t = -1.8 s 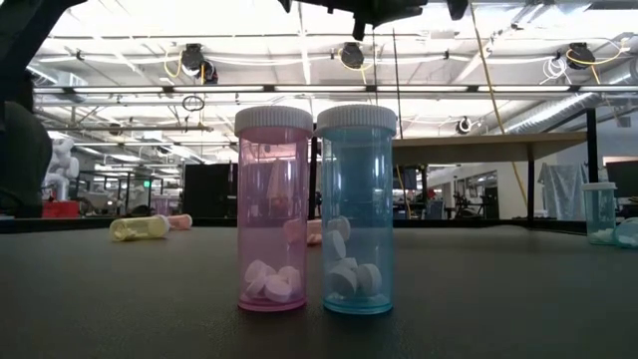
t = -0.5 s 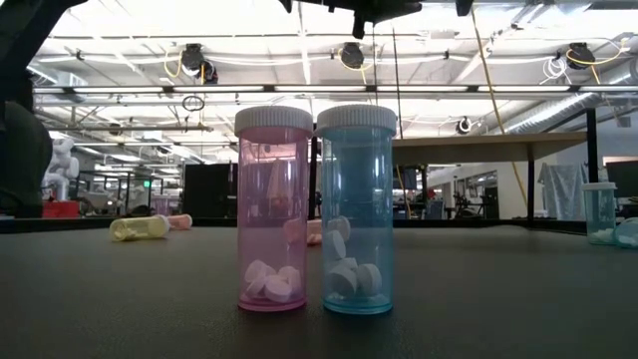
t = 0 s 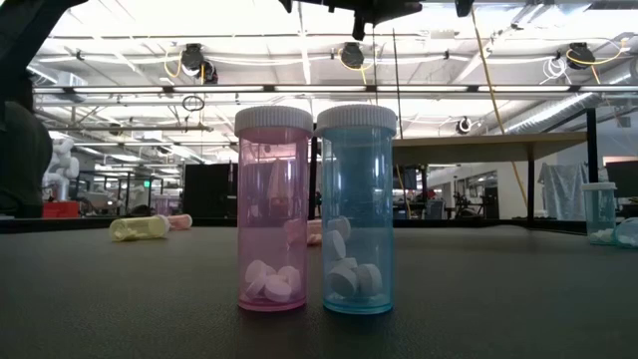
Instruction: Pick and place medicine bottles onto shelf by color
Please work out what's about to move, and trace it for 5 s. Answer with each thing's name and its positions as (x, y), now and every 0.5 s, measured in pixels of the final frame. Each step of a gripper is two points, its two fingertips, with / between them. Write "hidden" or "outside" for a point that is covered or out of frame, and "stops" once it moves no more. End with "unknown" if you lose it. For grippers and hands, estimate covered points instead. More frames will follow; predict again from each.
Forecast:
pink pill bottle: hidden (415, 3) (402, 101) (401, 131) (401, 134) stops
robot's left gripper: (422, 6)/outside (386, 59)/(402, 41) (317, 10)/outside (304, 32)/(319, 22) (305, 37)/(320, 27) (293, 41)/(308, 32) (242, 62)/(262, 54) (277, 62)/(302, 42) (291, 70)/(319, 35) (290, 45)/(301, 5) (223, 50)/(195, 16)
robot's right gripper: outside (416, 2)/(418, 11) (388, 99)/(392, 103) (397, 124)/(402, 127) (399, 127)/(405, 130) (402, 108)/(412, 115) (439, 68)/(446, 82) (484, 37)/(483, 58) (501, 4)/(493, 37) outside/(469, 7) outside

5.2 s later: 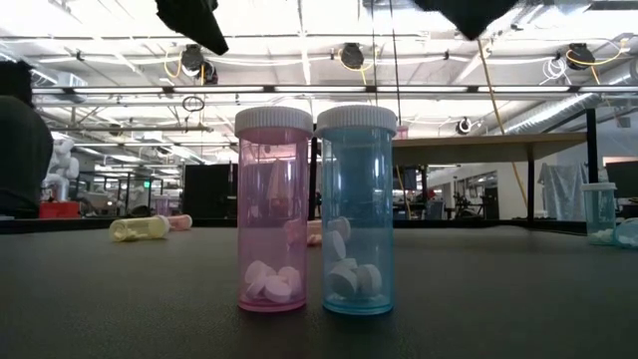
blue pill bottle: (357, 209) (357, 209) (357, 209) (357, 209) (357, 209) (357, 209) (357, 209) (357, 209) (357, 209) (382, 148) (407, 87)
robot's left gripper: (224, 54)/(201, 20) (213, 45)/outside outside outside outside (428, 68)/outside (361, 128)/(371, 53) (366, 130)/(374, 80) (362, 153)/(364, 122) (364, 149)/(365, 131) (392, 118)/(399, 94)
robot's right gripper: outside outside outside/(414, 41) (511, 73)/(464, 129) (506, 133)/(473, 168) (491, 209)/(492, 224) (494, 218)/(497, 231) (494, 219)/(497, 232) (496, 218)/(498, 232) (500, 220)/(502, 234) (486, 101)/(482, 143)

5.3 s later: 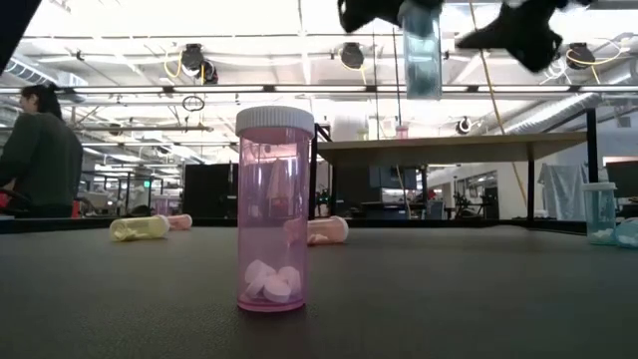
blue pill bottle: (422, 51) (406, 47) (391, 44) (384, 39) (389, 32) hidden hidden hidden hidden hidden hidden
robot's left gripper: (420, 33)/(426, 10) (393, 14)/outside (378, 37)/(381, 22) (383, 33)/(388, 18) (387, 31)/(393, 14) (378, 8)/outside outside outside outside outside outside
robot's right gripper: outside/(457, 35) outside/(448, 12) (400, 19)/(403, 51) (389, 36)/(388, 62) (385, 31)/(385, 42) outside/(385, 10) outside outside outside outside (411, 8)/(410, 33)

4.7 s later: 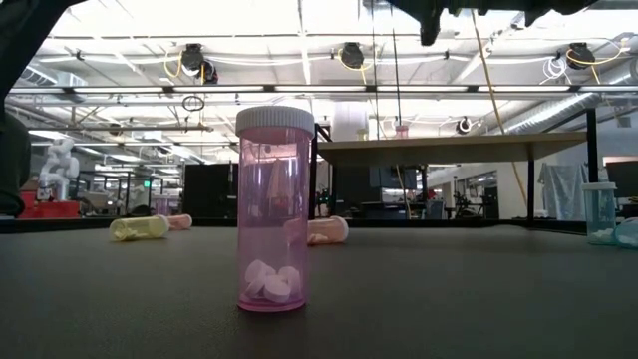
blue pill bottle: hidden hidden (401, 10) (402, 7) (404, 7) (416, 40) (424, 73) (431, 105) (438, 135) stops
robot's left gripper: outside outside (409, 9)/(413, 1) (412, 6)/outside (412, 5)/outside (398, 24)/(407, 11) (342, 63)/(356, 53) (327, 78)/(342, 70) (325, 79)/(340, 72) (324, 80)/(339, 73) (287, 54)/(304, 45)
robot's right gripper: outside outside outside outside outside (415, 14)/(415, 23) (428, 97)/(432, 99) (431, 120)/(436, 123) (432, 125)/(436, 128) (432, 123)/(438, 127) (441, 71)/(448, 81)

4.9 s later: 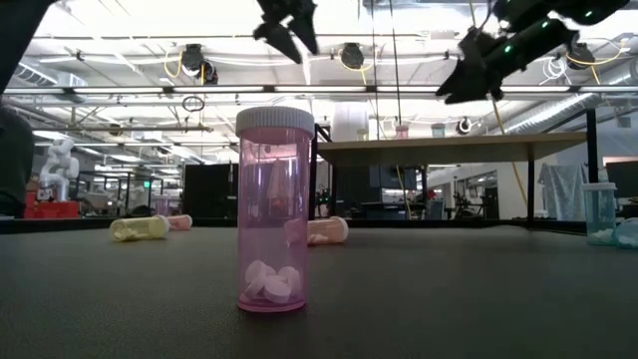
robot's left gripper: (301, 63)/(316, 55) (251, 99)/(271, 92) (225, 138)/(244, 131) (209, 166)/(223, 164) (200, 172)/(219, 167) (174, 179)/(205, 177) (127, 204)/(160, 208) (95, 200)/(127, 203) (190, 116)/(223, 92) (194, 75)/(219, 64) (270, 117)/(289, 93)
robot's right gripper: (438, 90)/(447, 98) (451, 41)/(455, 55) (446, 60)/(450, 74) (426, 48)/(432, 53) (451, 56)/(456, 63) (490, 52)/(494, 60) (531, 67)/(531, 79) (570, 35)/(566, 55) outside outside (525, 42)/(527, 56)

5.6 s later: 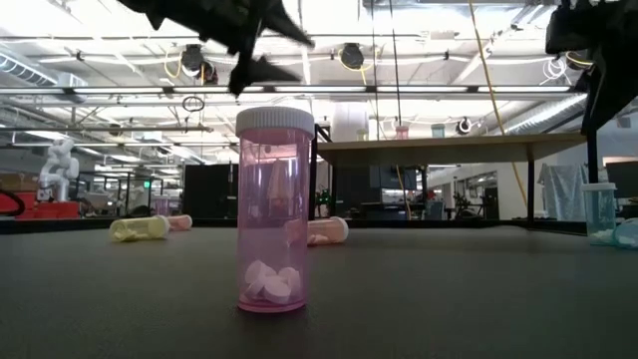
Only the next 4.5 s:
robot's left gripper: (303, 80)/(316, 47) (274, 111)/(295, 87) (177, 169)/(207, 167) (171, 182)/(201, 182) (194, 180)/(225, 174) (291, 127)/(315, 98) (400, 90)/(429, 35) (528, 35)/outside (344, 178)/(387, 167) (289, 225)/(325, 222)
robot's right gripper: (593, 120)/(585, 128) (581, 118)/(577, 131) (570, 108)/(568, 124) (555, 91)/(554, 112) (580, 89)/(577, 113) (581, 59)/(575, 91) outside outside outside outside

